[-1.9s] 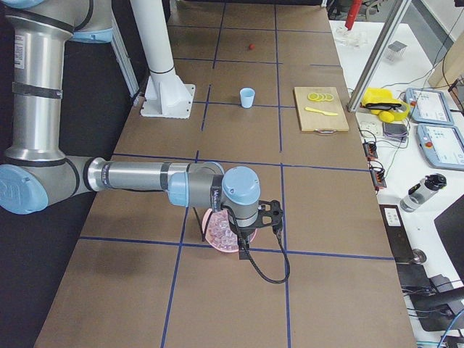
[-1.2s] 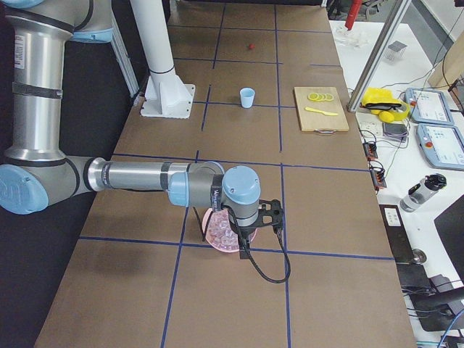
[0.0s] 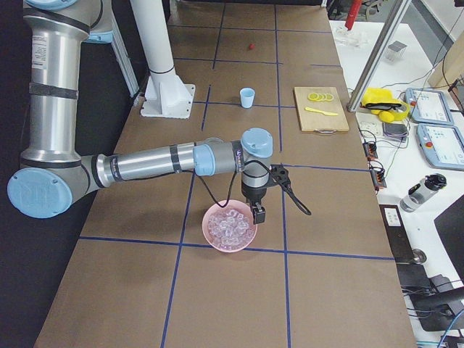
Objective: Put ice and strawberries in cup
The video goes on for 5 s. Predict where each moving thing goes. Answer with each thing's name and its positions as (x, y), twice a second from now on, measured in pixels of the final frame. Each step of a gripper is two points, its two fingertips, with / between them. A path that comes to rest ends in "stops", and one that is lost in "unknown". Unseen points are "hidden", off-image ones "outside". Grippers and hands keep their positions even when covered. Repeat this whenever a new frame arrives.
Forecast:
clear ice cube: (241, 226) (241, 226) (241, 226) (241, 226) (241, 226) (241, 226) (241, 226) (241, 226) (243, 224) (245, 220) (248, 216)
robot's right gripper: (249, 202)/(256, 222) (244, 207)/(251, 224) (241, 211)/(248, 227) (239, 213)/(246, 227) (239, 215)/(246, 228) (239, 216)/(246, 230) (239, 217)/(245, 230) (238, 218)/(245, 231) (239, 220)/(244, 229) (241, 221)/(244, 226) (248, 210)/(250, 215)

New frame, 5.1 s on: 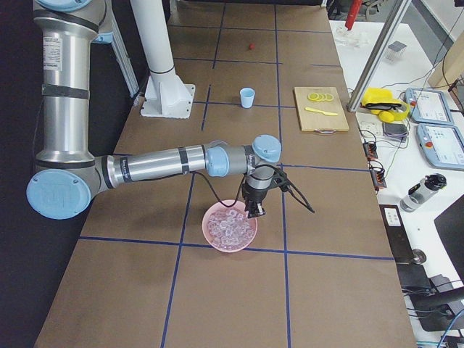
clear ice cube: (248, 215) (260, 186) (269, 136) (263, 111) (252, 94) (249, 87) (250, 86) (248, 89) hidden hidden hidden
robot's right gripper: (249, 206)/(252, 211) (263, 174)/(266, 179) (270, 125)/(271, 129) (253, 92)/(254, 96) (246, 85)/(247, 88) (249, 84)/(249, 87) (248, 84)/(249, 87) (247, 81)/(248, 90) (248, 75)/(249, 88) (255, 79)/(255, 93) (254, 108)/(257, 124)

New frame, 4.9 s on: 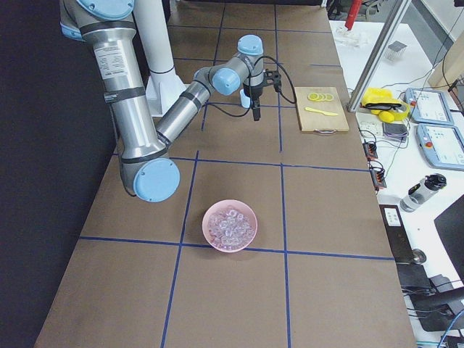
robot's right gripper: (254, 103)/(257, 119) (246, 147)/(251, 166) (229, 180)/(235, 200) (224, 204)/(230, 225) (220, 209)/(225, 226) (218, 212)/(223, 227) (217, 216)/(222, 228) stops

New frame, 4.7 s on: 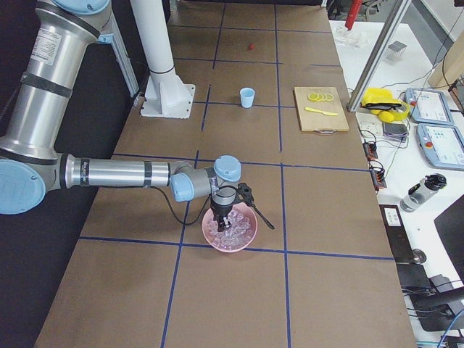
clear ice cube: (223, 229) (223, 229) (223, 229) (222, 228) (223, 220) (233, 180) (244, 140) (252, 104) (250, 97) (247, 89) hidden
robot's right gripper: (216, 220)/(220, 230) (218, 219)/(222, 229) (218, 220)/(222, 229) (218, 221)/(221, 228) (219, 220)/(221, 224) (227, 193)/(229, 197) (250, 141)/(251, 145) (251, 99)/(251, 102) (249, 81)/(249, 84) (247, 84)/(247, 87) (244, 87)/(244, 89)

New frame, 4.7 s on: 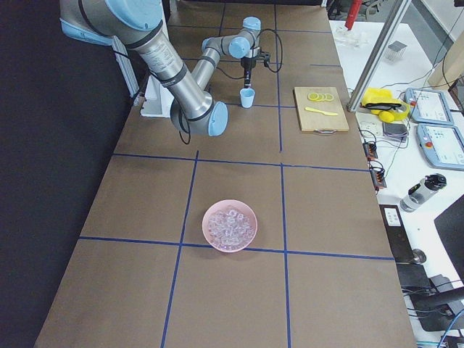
robot's right gripper: (246, 85)/(246, 88) (244, 87)/(244, 90) (244, 87)/(244, 92) (247, 79)/(247, 89) (250, 75)/(249, 86) (253, 88)/(253, 101) (249, 117)/(250, 132) (245, 153)/(244, 171) (241, 183)/(237, 204) (240, 202)/(236, 223) (238, 212)/(234, 231)

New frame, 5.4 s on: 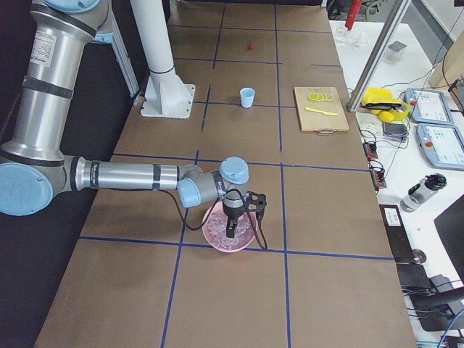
clear ice cube: (228, 236) (228, 236) (228, 236) (228, 236) (228, 236) (228, 236) (228, 236) (228, 235) (235, 217) (248, 186) (262, 155)
robot's right gripper: (235, 217)/(232, 235) (232, 221)/(229, 239) (230, 223)/(228, 238) (228, 224)/(227, 237) (228, 225)/(226, 238) (229, 225)/(228, 237) (229, 225)/(228, 237) (229, 227)/(228, 235) (231, 225)/(230, 230) (244, 189)/(244, 195) (263, 144)/(264, 149)

